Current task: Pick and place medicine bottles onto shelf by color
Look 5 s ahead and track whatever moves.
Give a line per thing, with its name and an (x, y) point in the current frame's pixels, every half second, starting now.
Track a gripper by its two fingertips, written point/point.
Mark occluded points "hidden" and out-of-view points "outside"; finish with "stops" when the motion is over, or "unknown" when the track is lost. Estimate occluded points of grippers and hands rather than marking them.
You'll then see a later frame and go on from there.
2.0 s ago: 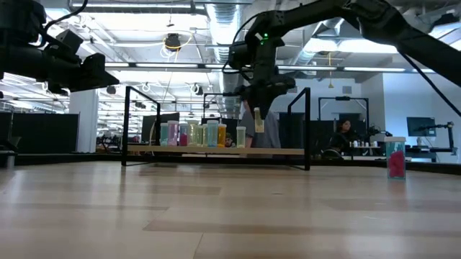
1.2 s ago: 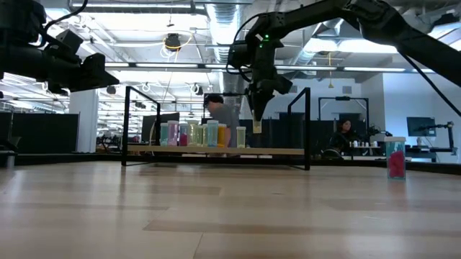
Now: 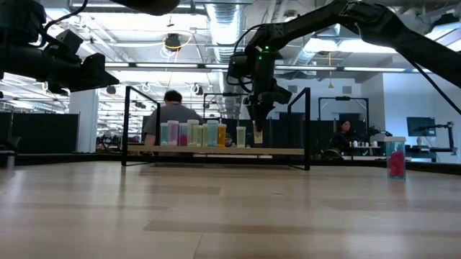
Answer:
robot's right gripper: (255, 131)/(258, 131) (252, 137)/(255, 138) (253, 138)/(256, 139) (254, 139)/(258, 140) (251, 132)/(259, 133) (253, 114)/(263, 116) (271, 64)/(290, 69) (345, 71)/(361, 72) (370, 85)/(389, 85) (371, 106)/(398, 108) (376, 128)/(426, 127)

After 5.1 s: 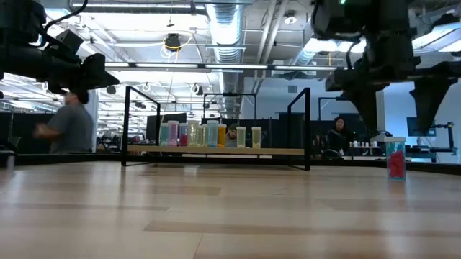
blue bottle with pink pills: (395, 158) (395, 158) (395, 158) (393, 153) (374, 134) (316, 113) (284, 107) (276, 111) (271, 116) (266, 120) (258, 124)
robot's right gripper: (374, 136)/(424, 133) (372, 157)/(420, 161) (380, 158)/(410, 161) (381, 154)/(398, 156) (362, 134)/(382, 137) (304, 110)/(321, 112) (269, 105)/(282, 108) (275, 111)/(285, 113) (267, 109)/(272, 109) (258, 110)/(262, 111) (253, 125)/(257, 125)

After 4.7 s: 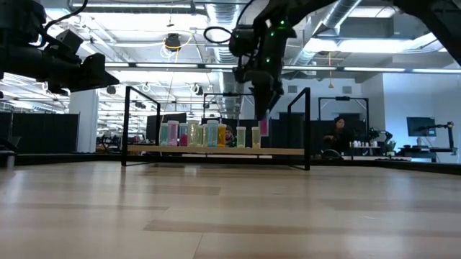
blue bottle with pink pills: (264, 122) (255, 126) (246, 123) (243, 131) (243, 132) (245, 135) stops
robot's right gripper: (257, 120)/(260, 121) (247, 123)/(252, 124) (238, 119)/(243, 121) (234, 124)/(240, 125) (235, 127)/(241, 128) (233, 128)/(241, 129) (230, 119)/(240, 120) (242, 93)/(257, 96) (259, 72)/(275, 76) (249, 39)/(271, 48) (304, 48)/(341, 46)

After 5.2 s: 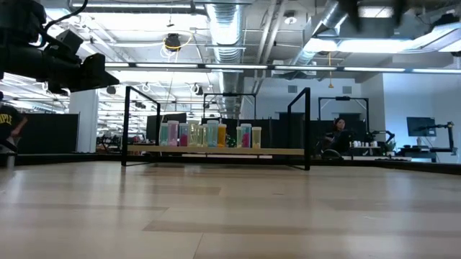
robot's right gripper: (362, 39)/(400, 32) (457, 45)/outside outside outside outside outside outside outside outside outside outside

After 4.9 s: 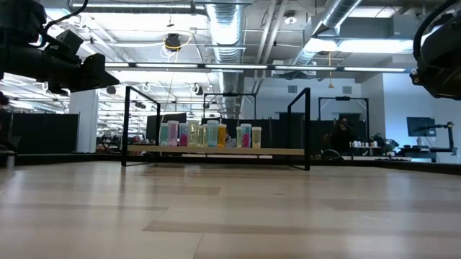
blue bottle with pink pills: hidden hidden hidden (373, 113) (288, 114) (257, 116) (249, 119) (253, 122) (263, 125) (269, 131) (269, 132)
robot's right gripper: outside outside outside (368, 110)/(387, 113) (284, 111)/(299, 113) (253, 113)/(266, 115) (247, 116)/(257, 119) (253, 120)/(260, 122) (263, 123)/(268, 124) (271, 129)/(275, 130) (268, 130)/(272, 132)

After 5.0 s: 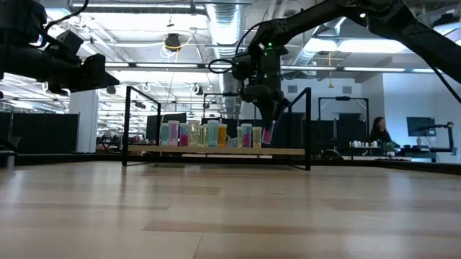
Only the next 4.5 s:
robot's right gripper: (268, 130)/(272, 132) (261, 129)/(265, 131) (262, 130)/(266, 131) (264, 130)/(269, 131) (261, 130)/(267, 131) (265, 136)/(271, 136) (261, 136)/(268, 137) (258, 134)/(269, 135) (257, 111)/(268, 112) (265, 75)/(275, 78)

